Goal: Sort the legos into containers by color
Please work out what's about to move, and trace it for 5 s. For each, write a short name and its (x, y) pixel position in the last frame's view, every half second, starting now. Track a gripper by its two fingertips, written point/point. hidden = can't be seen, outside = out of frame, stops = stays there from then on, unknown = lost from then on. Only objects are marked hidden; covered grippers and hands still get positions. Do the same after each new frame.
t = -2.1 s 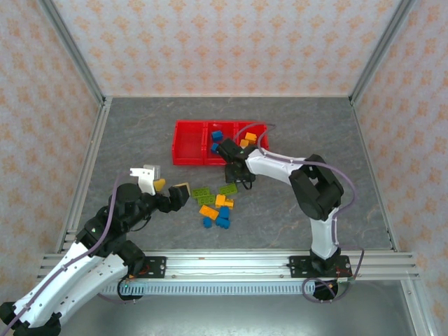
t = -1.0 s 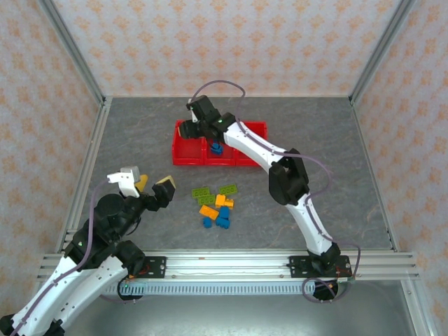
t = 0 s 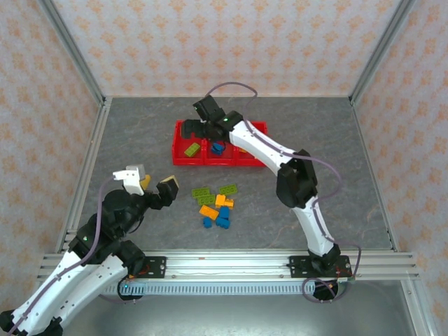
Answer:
green lego brick: (228, 190) (228, 190) (228, 190) (228, 190) (229, 190) (223, 176) hidden (188, 139) (190, 140) stops
robot's left gripper: (150, 176)/(174, 177) (157, 178)/(181, 180) (159, 178)/(183, 181) (159, 178)/(182, 181) (159, 178)/(182, 181) (159, 178)/(182, 181) (157, 178)/(181, 180) (152, 177)/(176, 178) (154, 177)/(178, 178) (154, 177)/(178, 178) (147, 186)/(170, 183)
robot's right gripper: (186, 133)/(210, 133) (216, 167)/(240, 166) (218, 187)/(243, 185) (220, 187)/(243, 184) (223, 189)/(241, 186) (223, 177)/(237, 176) (190, 123)/(204, 123) (183, 130)/(199, 127) (180, 127)/(203, 122) (200, 136)/(225, 134) (190, 184)/(214, 183)

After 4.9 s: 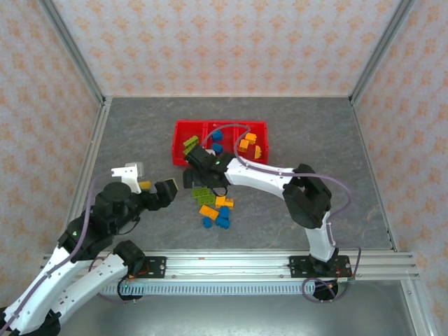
green lego brick: (201, 192) (201, 192) (198, 190) (194, 188) hidden hidden hidden (190, 135) stops
robot's left gripper: (151, 182)/(174, 180) (137, 200)/(159, 196) (135, 205)/(158, 203) (135, 206)/(157, 203) (138, 205)/(160, 202) (140, 206)/(162, 202) (141, 207)/(163, 201) (147, 205)/(169, 199) (152, 206)/(174, 201) stops
robot's right gripper: (190, 181)/(215, 180) (187, 191)/(211, 190) (194, 191)/(209, 190) (182, 174)/(197, 171) (176, 128)/(191, 124) (180, 130)/(192, 125) (177, 126)/(199, 118) (185, 124)/(209, 119) (208, 165)/(232, 162) (231, 202)/(247, 189) (226, 231)/(237, 212)

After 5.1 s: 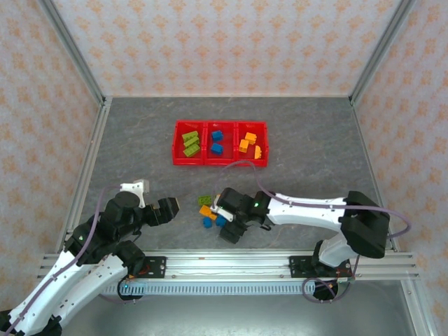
blue lego brick: (223, 223) hidden hidden hidden hidden (220, 131) (220, 137) (226, 142) stops
robot's right gripper: (226, 233)/(236, 215) (225, 235)/(233, 220) (222, 230)/(227, 222) (227, 229)/(228, 226) (228, 181)/(231, 178) (216, 130)/(219, 128) (218, 138)/(227, 135) (217, 134)/(236, 129) (223, 170)/(245, 164) (220, 201)/(236, 186) (218, 204)/(231, 189)

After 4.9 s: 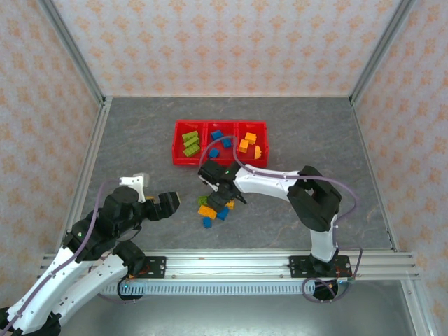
robot's left gripper: (154, 198)/(177, 195) (154, 198)/(177, 195) (154, 198)/(177, 195) (155, 198)/(178, 195) (155, 199)/(178, 194) (162, 203)/(184, 195) (175, 203)/(197, 197) (181, 199)/(205, 192) (190, 191)/(213, 184) (189, 197)/(210, 191) (193, 198)/(209, 194)
robot's right gripper: (218, 204)/(232, 189) (223, 199)/(234, 188) (224, 198)/(231, 192) (230, 165)/(239, 161) (245, 136)/(254, 134) (240, 140)/(259, 137) (254, 137)/(280, 135) (271, 136)/(299, 136) (271, 140)/(299, 139) stops

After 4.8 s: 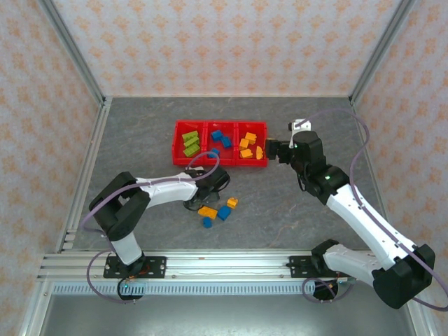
green lego brick: (202, 197) (203, 197) hidden (189, 150) (189, 151) (189, 153) (189, 155) (189, 155) (189, 155) (189, 155) hidden
robot's left gripper: (192, 199)/(210, 194) (194, 198)/(208, 194) (179, 172)/(193, 168) (175, 147)/(189, 143) (175, 144)/(198, 139) (171, 158)/(196, 152) (194, 191)/(218, 195) (214, 197)/(233, 207) (219, 206)/(230, 215) (222, 209)/(228, 214) (212, 167)/(219, 169)

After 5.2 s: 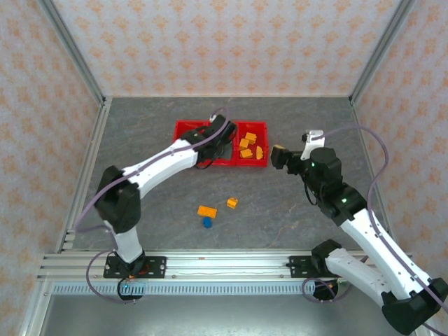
small orange lego brick: (232, 202) (232, 202) (232, 202) (232, 202) (232, 202) hidden hidden hidden hidden hidden (252, 148)
robot's left gripper: (218, 147)/(225, 148) (214, 138)/(221, 138) (205, 138)/(226, 138) (200, 146)/(225, 145) (220, 190)/(243, 199) (222, 200)/(238, 207) (229, 203)/(238, 206) (227, 180)/(236, 181) (239, 128)/(247, 127) (247, 137)/(258, 138) (238, 136)/(262, 138)
robot's right gripper: (277, 146)/(305, 146) (273, 164)/(298, 162) (272, 165)/(296, 162) (271, 165)/(295, 163) (273, 164)/(298, 162) (274, 163)/(300, 162) (276, 163)/(301, 162) (280, 162)/(305, 161) (287, 163)/(314, 164) (291, 163)/(317, 164) (292, 162)/(318, 164)

